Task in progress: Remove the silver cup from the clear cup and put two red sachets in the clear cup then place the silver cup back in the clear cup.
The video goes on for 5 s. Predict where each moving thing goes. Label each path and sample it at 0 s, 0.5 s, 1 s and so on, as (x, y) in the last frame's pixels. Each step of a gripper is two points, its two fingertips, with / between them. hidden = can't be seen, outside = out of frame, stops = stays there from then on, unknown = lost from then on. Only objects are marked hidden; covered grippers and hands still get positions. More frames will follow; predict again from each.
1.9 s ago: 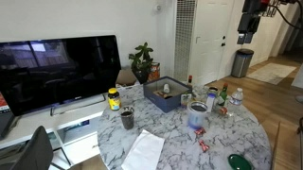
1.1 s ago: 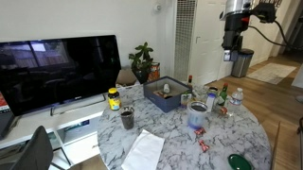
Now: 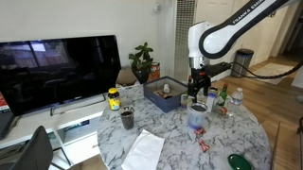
gripper: (205, 96)/(195, 102) (206, 100)/(195, 105) (204, 104)/(193, 108) (200, 107)/(193, 109) (200, 107)/(191, 109) (199, 108)/(191, 110) (196, 110)/(194, 110) (199, 107)/(190, 109) (199, 105)/(190, 107) (196, 106)/(193, 106) (194, 106)/(194, 106)

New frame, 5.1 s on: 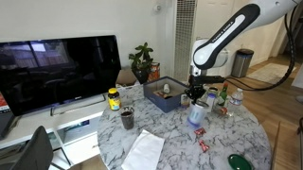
silver cup: (198, 111) (199, 106) (200, 98) (197, 94) (195, 100) (192, 109) (186, 110) (183, 122) (181, 133) (178, 141) (177, 141)
gripper: (194, 105)/(193, 105) (195, 100)/(194, 100) (196, 92)/(195, 92) (194, 81)/(193, 81) (190, 93)/(189, 93) (187, 102)/(186, 102) (181, 104)/(180, 104) (179, 124)/(178, 124) (174, 133)/(174, 134) (170, 137)/(169, 138) (172, 130)/(161, 135)

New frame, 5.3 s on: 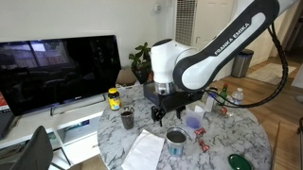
crumpled red sachet: (204, 145) (204, 145) (204, 145) (204, 145) (204, 145) (204, 145) (203, 138) (202, 120) (200, 102) (198, 100) (194, 122)
gripper: (177, 118)/(161, 125) (195, 119)/(184, 127) (203, 122)/(195, 130) (206, 127)/(198, 136) (209, 134)/(202, 143) (205, 139)/(201, 144) (202, 141)/(202, 141) (198, 125)/(198, 125) (197, 94)/(197, 94) (199, 94)/(199, 94) (200, 98)/(196, 102)

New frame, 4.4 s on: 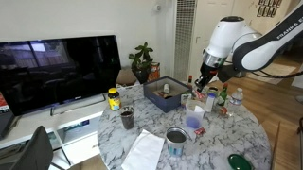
crumpled red sachet: (199, 94) (194, 121) (194, 122) (194, 122) (194, 122) (194, 122) (194, 122) (193, 122) stops
flat red sachet: (200, 131) (200, 131) (200, 131) (200, 131) (200, 131) (200, 131) (198, 131) (197, 130) (199, 128) (208, 123) (208, 108)
gripper: (199, 92)/(199, 92) (200, 98)/(197, 101) (205, 105)/(198, 112) (213, 118)/(209, 128) (211, 122)/(208, 133) (209, 126)/(206, 135) (205, 128)/(202, 136) (202, 130)/(201, 132) (202, 129)/(202, 130) (215, 126)/(215, 126) (213, 106)/(213, 106)

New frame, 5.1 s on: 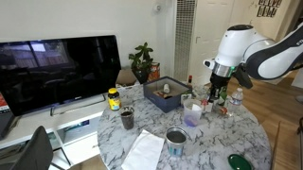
silver cup: (176, 142) (176, 142) (176, 142) (176, 142) (176, 142) (176, 142) (177, 142) (177, 124) (182, 103) (195, 88) (199, 93)
flat red sachet: (205, 102) (199, 99) (191, 122) (191, 122) hidden hidden hidden hidden (191, 122) stops
gripper: (210, 102)/(210, 102) (205, 98)/(205, 98) (202, 98)/(200, 101) (198, 98)/(191, 105) (191, 117)/(184, 128) (188, 126)/(183, 135) (184, 133)/(183, 136) (180, 128)/(180, 128) (187, 95)/(186, 95) (204, 81)/(204, 81) (208, 89)/(207, 89)

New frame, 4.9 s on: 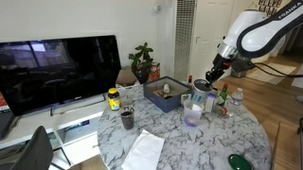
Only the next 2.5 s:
silver cup: (200, 92) (197, 98) (193, 105) (192, 107) stops
gripper: (208, 87)/(207, 87) (206, 95)/(206, 96) (201, 101)/(200, 101) (200, 96)/(193, 98) (202, 83)/(190, 83) (207, 80)/(193, 79)

